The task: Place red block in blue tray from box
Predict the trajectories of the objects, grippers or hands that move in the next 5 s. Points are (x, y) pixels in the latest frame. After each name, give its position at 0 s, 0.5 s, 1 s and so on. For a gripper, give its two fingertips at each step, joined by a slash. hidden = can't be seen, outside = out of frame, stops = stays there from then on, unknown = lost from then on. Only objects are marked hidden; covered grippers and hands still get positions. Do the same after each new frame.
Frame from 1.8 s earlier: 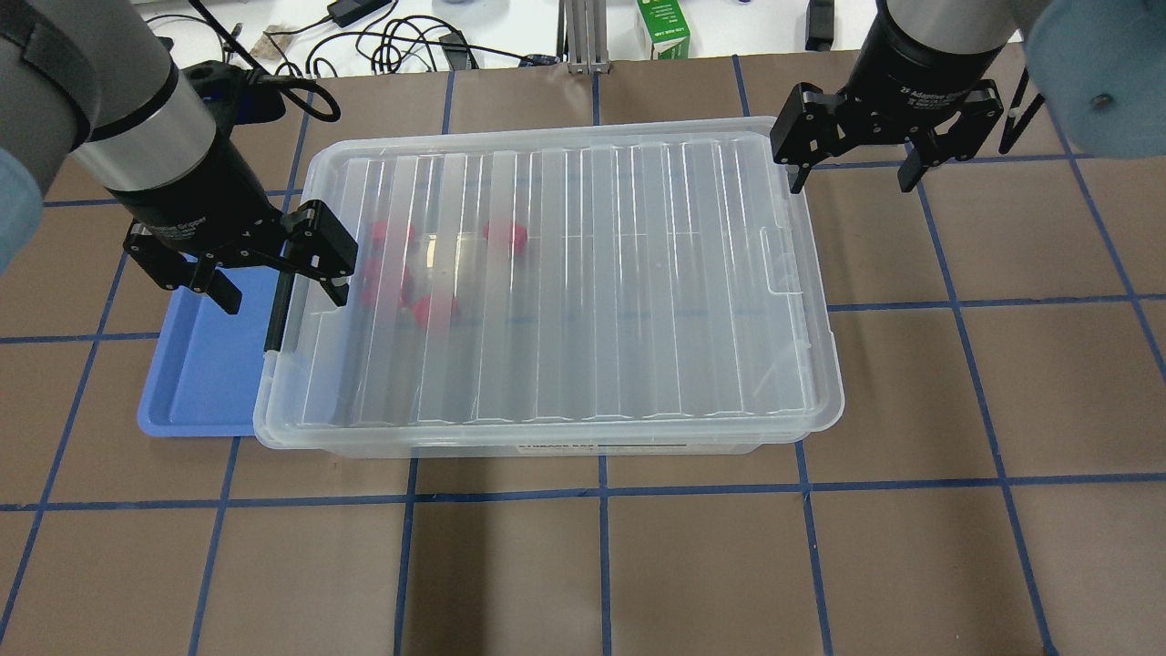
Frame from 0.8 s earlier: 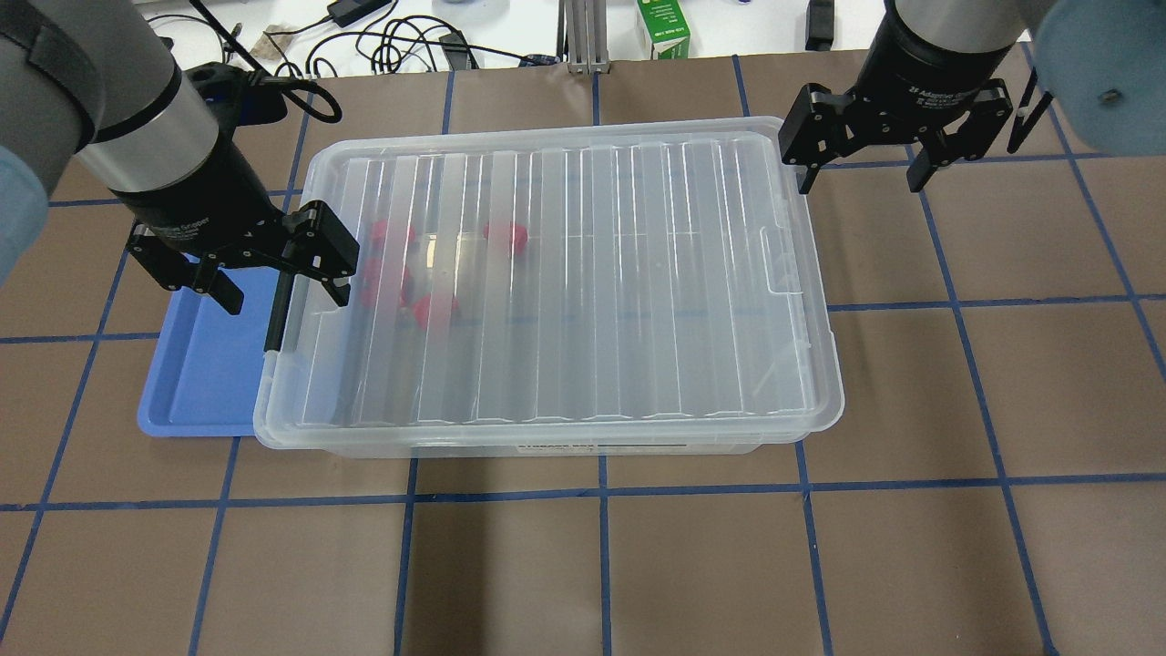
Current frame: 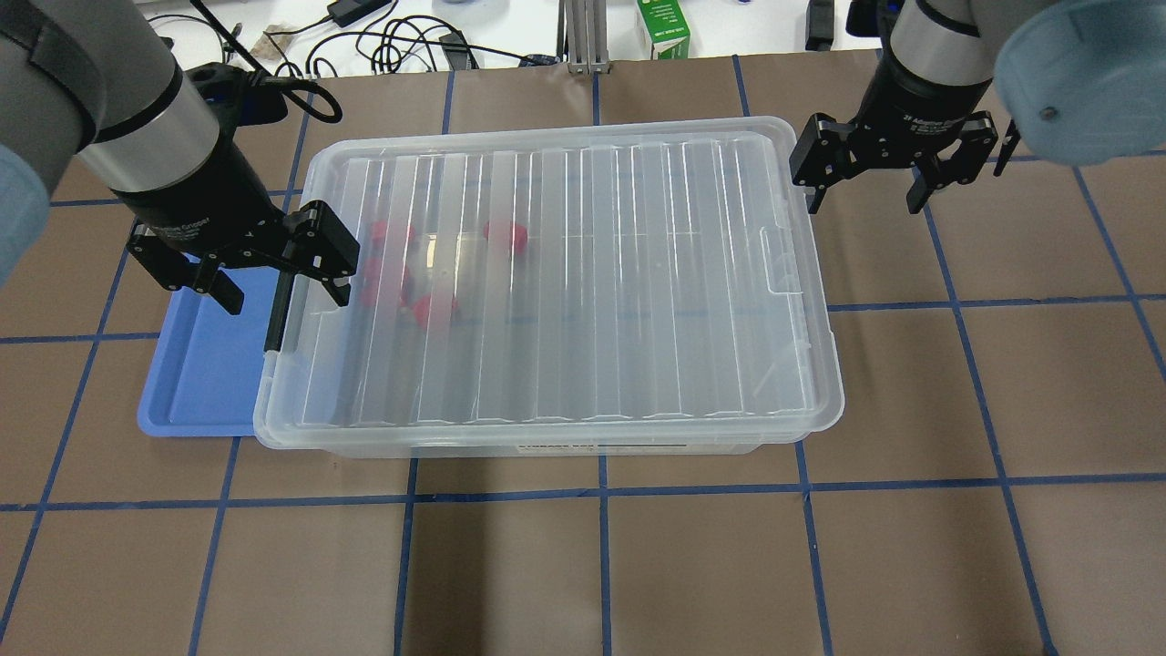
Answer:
clear plastic box lid: (550, 279) (550, 279) (553, 279) (598, 277) (644, 275) (685, 273) (722, 272) (764, 272) (784, 272) stops
robot's left gripper: (256, 307)/(348, 299) (256, 308)/(348, 301) (253, 313)/(345, 306) (251, 312)/(344, 305) (251, 312)/(343, 305) (250, 311)/(343, 304) (248, 309)/(341, 302) (247, 311)/(340, 303) (256, 300)/(342, 303) (297, 274)/(365, 297) (343, 281)/(398, 311)
robot's right gripper: (812, 204)/(905, 205) (791, 234)/(872, 235) (791, 239)/(868, 238) (838, 234)/(916, 229) (881, 232)/(960, 223) (919, 228)/(999, 219) (961, 229)/(1042, 218) (1002, 232)/(1084, 220) (1022, 233)/(1106, 223) (1036, 232)/(1121, 223) (1068, 196)/(1162, 187)

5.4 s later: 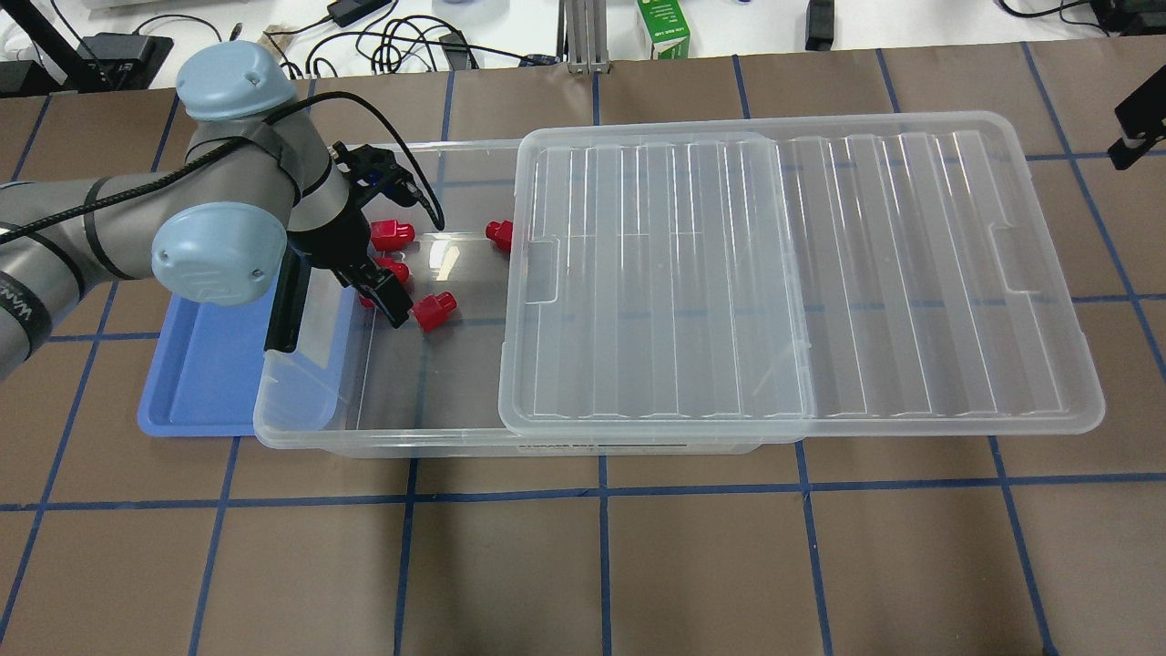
red block: (434, 312) (434, 312) (434, 312) (432, 311) (430, 310) (424, 302) (403, 268) (353, 230) (253, 216) (182, 255) (221, 290)
robot's left gripper: (364, 280)/(409, 316) (399, 277)/(438, 316) (416, 279)/(451, 319) (423, 279)/(457, 318) (428, 282)/(460, 319) (437, 287)/(450, 302) (421, 253)/(435, 269) (375, 216)/(395, 229) (251, 203)/(277, 209) (194, 246)/(219, 247) (237, 284)/(259, 283)
robot's right gripper: (1119, 162)/outside (1041, 147)/(1155, 145) (869, 147)/(974, 146) stops

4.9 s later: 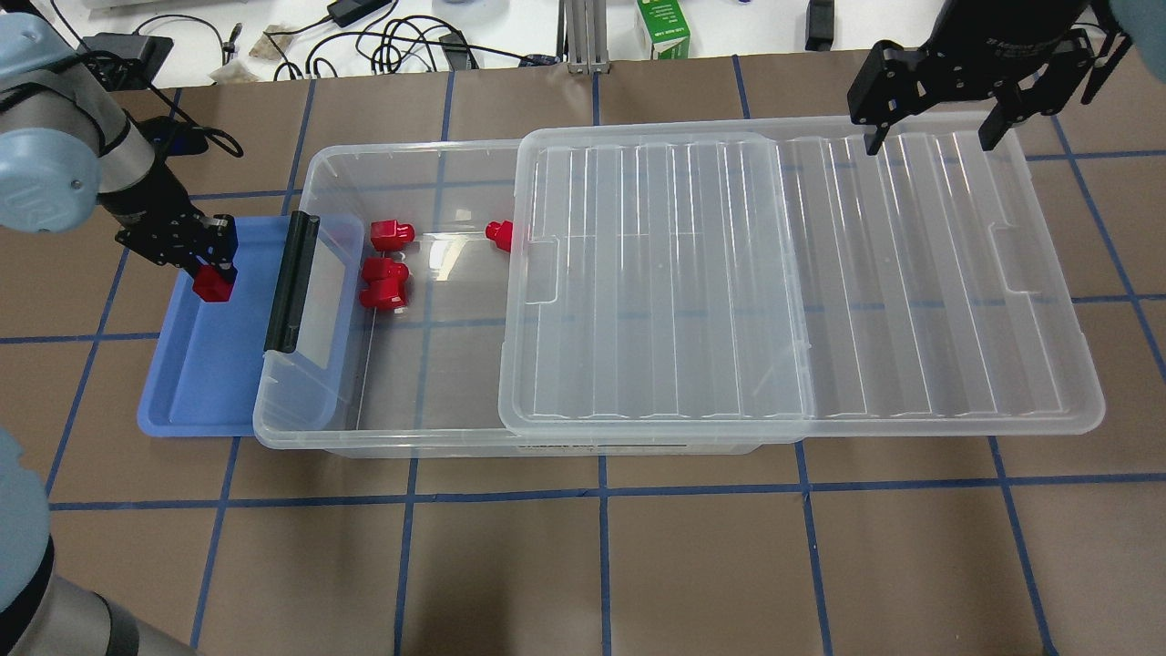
red block: (213, 282) (242, 310) (250, 319) stops
robot's left gripper: (227, 275)/(249, 274) (255, 302)/(277, 300) (263, 310)/(284, 308) (267, 311)/(287, 309) (254, 309)/(295, 305) (220, 287)/(278, 282) (138, 231)/(210, 225) (161, 215)/(251, 206) (249, 255)/(344, 250) (250, 281)/(345, 277) (247, 276)/(342, 272)
robot's right gripper: (870, 148)/(977, 144) (870, 147)/(977, 144) (868, 148)/(975, 144) (869, 148)/(975, 144) (869, 148)/(976, 144) (868, 149)/(975, 145) (867, 149)/(971, 145) (890, 162)/(986, 154) (1023, 177)/(1118, 170) (1104, 229)/outside (1085, 270)/outside

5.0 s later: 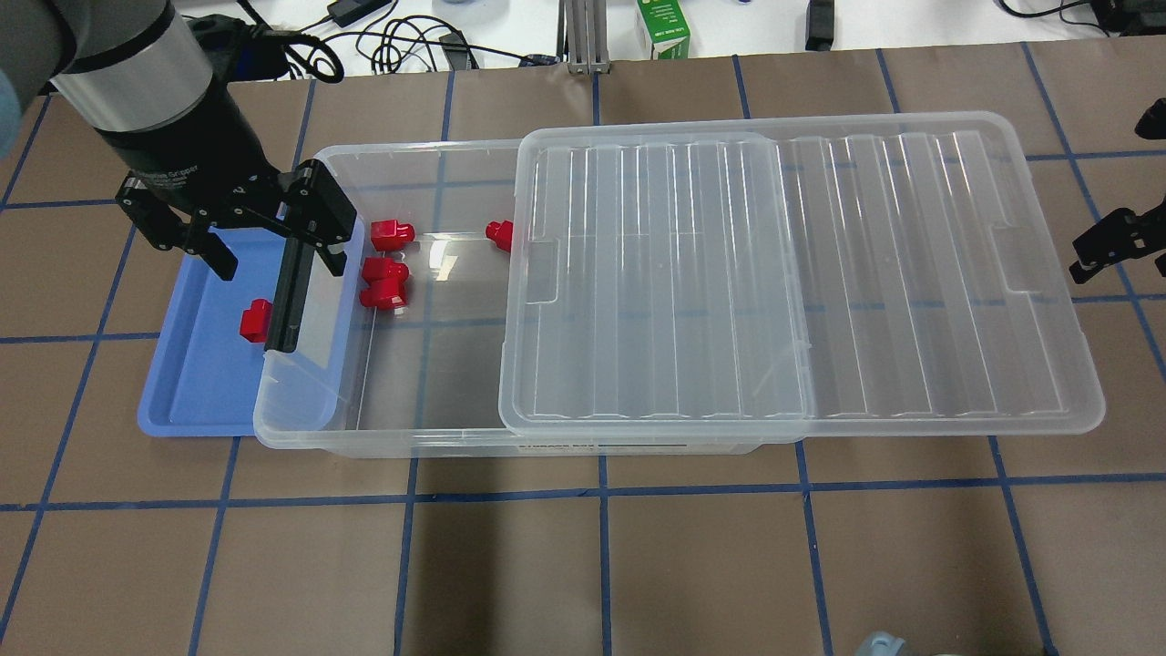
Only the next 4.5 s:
clear plastic box lid: (793, 272) (776, 272) (742, 272) (697, 274) (653, 275) (604, 278) (565, 279) (550, 279) stops
robot's right gripper: (1085, 270)/outside (1063, 274)/(1145, 271) (1016, 268)/(1096, 268) (964, 259)/(1045, 262) (920, 249)/(1000, 253) (871, 243)/(950, 248) (830, 243)/(910, 248) (826, 229)/(907, 233) (837, 175)/(931, 177) (762, 174)/(861, 179)

